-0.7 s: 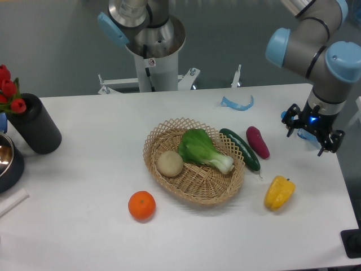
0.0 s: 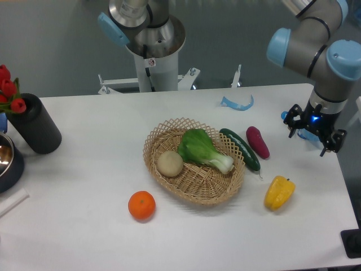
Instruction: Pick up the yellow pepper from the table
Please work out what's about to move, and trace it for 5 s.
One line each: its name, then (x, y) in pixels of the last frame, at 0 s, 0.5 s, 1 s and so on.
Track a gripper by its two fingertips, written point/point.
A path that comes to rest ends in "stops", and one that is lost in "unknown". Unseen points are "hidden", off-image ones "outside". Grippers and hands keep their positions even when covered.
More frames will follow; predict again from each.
yellow pepper: (279, 193) (279, 193) (279, 193) (279, 193) (279, 193) (279, 193) (279, 193) (279, 193) (280, 193) (285, 190) (298, 179)
gripper: (322, 153)/(293, 136) (311, 164)/(282, 146) (305, 173)/(277, 154) (298, 191)/(268, 175) (297, 202)/(266, 187) (291, 206)/(262, 191) (288, 210)/(260, 195) (285, 210)/(259, 196) (283, 209)/(262, 197) (284, 204)/(270, 197) (300, 193)/(285, 187)

